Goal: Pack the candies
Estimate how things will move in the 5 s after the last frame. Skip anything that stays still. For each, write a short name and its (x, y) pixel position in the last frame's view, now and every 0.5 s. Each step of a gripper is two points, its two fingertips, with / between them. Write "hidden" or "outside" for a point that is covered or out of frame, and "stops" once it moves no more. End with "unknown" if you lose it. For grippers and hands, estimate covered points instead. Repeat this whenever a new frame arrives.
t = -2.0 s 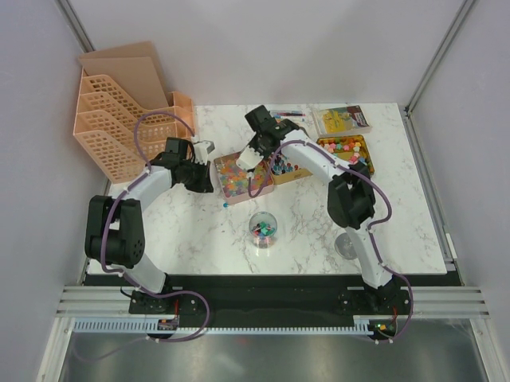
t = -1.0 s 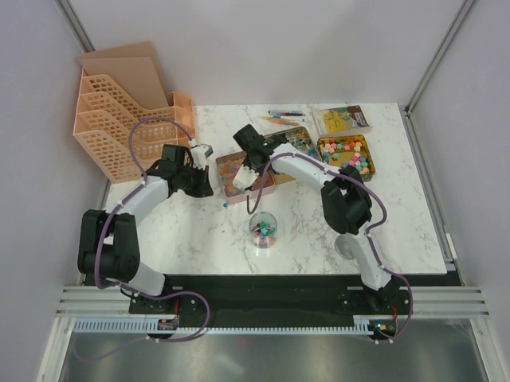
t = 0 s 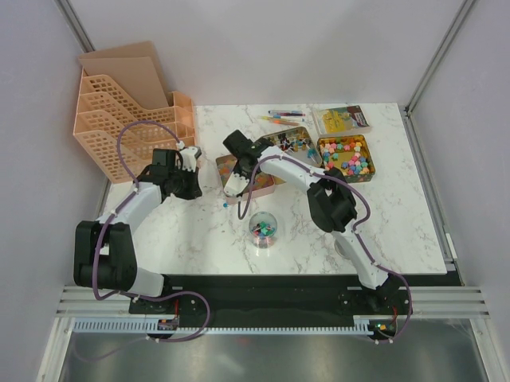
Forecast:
metal scoop: (245, 177) (245, 181) (246, 182) (248, 177) (255, 183) (266, 203) (265, 212) (265, 217) (266, 218) (265, 214) (256, 189)
robot's left gripper: (201, 193)/(201, 193) (201, 194)/(201, 194) (201, 189)/(201, 189) (196, 181)/(202, 183) (191, 172)/(209, 175) (190, 166)/(212, 170) (188, 163)/(210, 166) (185, 161)/(208, 165) (178, 158)/(203, 162) (180, 155)/(204, 158) (222, 150)/(222, 150)
robot's right gripper: (251, 161)/(249, 160) (256, 168)/(254, 167) (256, 174)/(255, 173) (262, 165)/(261, 164) (278, 155)/(277, 154) (292, 176)/(290, 175) (292, 173)/(290, 172) (296, 177)/(295, 176) (296, 175)/(295, 174) (298, 177)/(296, 176) (286, 149)/(286, 147)

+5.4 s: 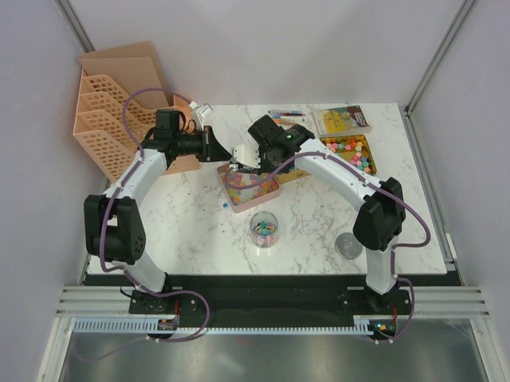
metal scoop: (247, 166) (248, 163) (250, 159) (256, 156) (281, 137) (334, 144) (355, 159) (352, 159) (345, 157) (341, 155) (334, 151)
robot's left gripper: (233, 158)/(233, 158) (233, 154)/(233, 154) (238, 156)/(238, 156) (244, 160)/(244, 160) (228, 150)/(246, 151) (221, 155)/(242, 155) (219, 155)/(240, 155) (218, 155)/(240, 155) (216, 155)/(238, 155) (216, 158)/(238, 159) (215, 161)/(236, 162)
robot's right gripper: (280, 167)/(280, 165) (288, 170)/(288, 168) (277, 160)/(277, 158) (278, 151)/(278, 149) (309, 144)/(310, 142) (354, 150)/(355, 149) (372, 161)/(373, 160) (371, 160)/(372, 159) (366, 158)/(366, 157) (360, 159)/(361, 158) (351, 160)/(352, 159)

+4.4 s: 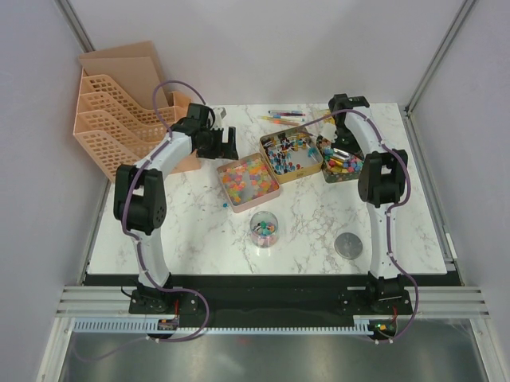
metal scoop: (342, 155) (335, 152) (326, 147) (321, 141) (314, 144) (293, 171) (270, 215) (266, 225) (265, 225) (251, 197) (245, 173)
small blue candy: (226, 205) (225, 205) (221, 210) (217, 219) stops
robot's left gripper: (216, 157)/(238, 158) (215, 160)/(236, 161) (217, 161)/(238, 164) (216, 160)/(238, 163) (202, 153)/(226, 157) (194, 149)/(218, 153) (171, 143)/(197, 144) (171, 146)/(197, 147) (171, 148)/(197, 149) (201, 148)/(201, 148) (230, 159)/(236, 160)
robot's right gripper: (361, 159)/(362, 157) (352, 160)/(353, 159) (345, 160)/(346, 159) (345, 161)/(346, 160) (354, 139)/(355, 138) (317, 169)/(316, 167) (306, 189)/(305, 188) (305, 188)/(303, 187) (303, 186)/(301, 185) (289, 163)/(288, 162) (288, 168)/(287, 166)

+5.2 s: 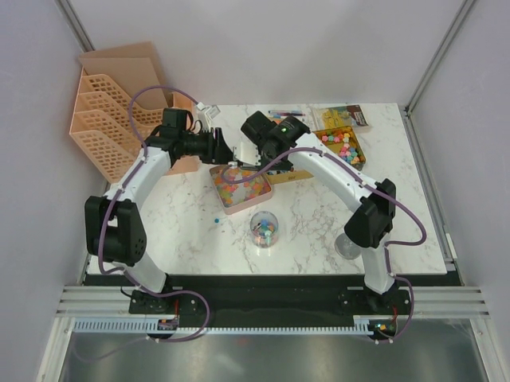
metal scoop: (244, 166) (250, 167) (256, 168) (257, 168) (257, 166) (257, 164) (285, 153) (307, 139) (296, 149) (291, 155) (295, 155)
robot's left gripper: (232, 160)/(239, 161) (239, 159)/(239, 159) (238, 167)/(238, 167) (239, 168)/(239, 168) (240, 166)/(240, 166) (240, 165)/(240, 165) (221, 149)/(234, 148) (204, 160)/(223, 161) (202, 160)/(221, 161) stops
robot's right gripper: (287, 164)/(287, 163) (283, 163)/(283, 161) (309, 174)/(312, 161) (290, 176)/(292, 165) (283, 169)/(285, 160) (281, 164)/(281, 163) (310, 142)/(310, 142) (325, 131)/(325, 131) (313, 128)/(313, 128) stops

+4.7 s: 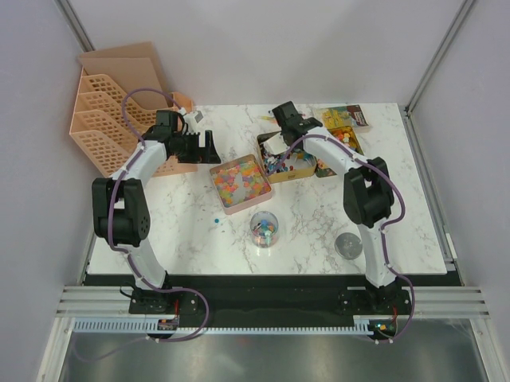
gold tin of lollipops: (287, 156) (287, 156) (287, 156) (287, 156) (287, 156) (287, 156) (284, 161) (282, 165) stops
metal scoop: (290, 156) (298, 154) (298, 156) (290, 157) (290, 160) (288, 162) (285, 165) (282, 168) (279, 165) (273, 169) (262, 187)
robot's left gripper: (200, 161)/(220, 161) (199, 163)/(219, 163) (195, 164)/(216, 164) (196, 167)/(216, 167) (196, 165)/(216, 165) (193, 165)/(214, 165) (191, 164)/(213, 165) (190, 166)/(212, 167) (189, 166)/(211, 168) (189, 166)/(211, 168) (180, 164)/(203, 166)
robot's right gripper: (309, 127)/(309, 127) (313, 125)/(313, 125) (311, 131)/(311, 131) (300, 134)/(300, 134) (303, 142)/(303, 142) (301, 147)/(301, 147) (295, 149)/(295, 149) (291, 162)/(291, 162) (298, 159)/(298, 159) (300, 143)/(300, 143) (288, 161)/(288, 161)

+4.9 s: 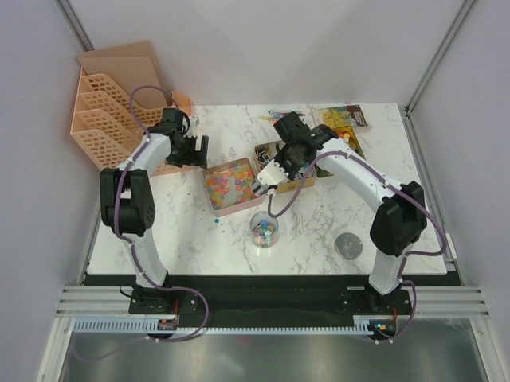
gold tin of lollipops: (284, 166) (284, 166) (284, 166) (284, 166) (284, 166) (284, 166) (284, 166) (285, 166) (290, 163) (295, 160) (296, 160)
metal scoop: (262, 185) (264, 200) (267, 214) (259, 198) (251, 179) (250, 174) (249, 171) (248, 169) (246, 176) (243, 184) (243, 188)
small blue candy: (217, 220) (217, 220) (217, 220) (217, 220) (217, 220) (217, 223) (217, 230) (223, 239) (227, 228) (230, 216) (225, 225)
robot's left gripper: (182, 165)/(205, 167) (173, 160)/(198, 161) (177, 159)/(201, 160) (192, 160)/(214, 163) (196, 168)/(215, 172) (197, 177)/(213, 180) (209, 186)/(211, 186) (211, 184)/(211, 185) (217, 178)/(217, 178) (221, 179)/(222, 180) (222, 180)/(222, 180)
robot's right gripper: (289, 158)/(289, 158) (292, 173)/(292, 173) (294, 176)/(294, 176) (294, 173)/(294, 173) (287, 154)/(287, 154) (291, 153)/(291, 153) (283, 149)/(283, 149) (271, 143)/(271, 143) (270, 143)/(270, 143) (267, 141)/(267, 141) (266, 152)/(266, 152)

